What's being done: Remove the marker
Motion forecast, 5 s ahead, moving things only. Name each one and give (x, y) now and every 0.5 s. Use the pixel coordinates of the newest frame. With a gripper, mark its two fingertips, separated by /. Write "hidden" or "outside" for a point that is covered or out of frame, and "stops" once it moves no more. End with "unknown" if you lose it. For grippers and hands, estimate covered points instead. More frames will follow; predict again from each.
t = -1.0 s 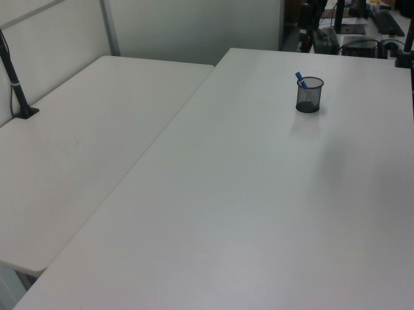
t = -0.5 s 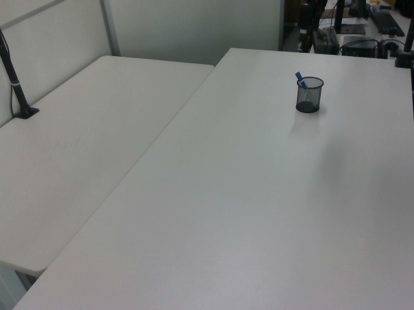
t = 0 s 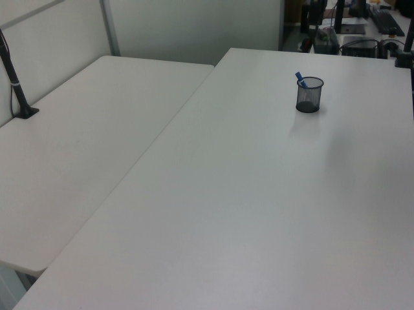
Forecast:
blue and white marker: (306, 90) (306, 90) (306, 90) (307, 88) (311, 76) (311, 70) (298, 97) (284, 126) (273, 150) (269, 158) (268, 160)
gripper: (319, 24)/(314, 36) (320, 38)/(314, 51) (307, 62)/(300, 76) (298, 76)/(294, 82) (297, 65)/(295, 67) (305, 29)/(304, 31) (280, 67)/(278, 70) (262, 118)/(261, 121) (249, 146)/(247, 148) (248, 146)/(242, 156) (266, 99)/(257, 112)

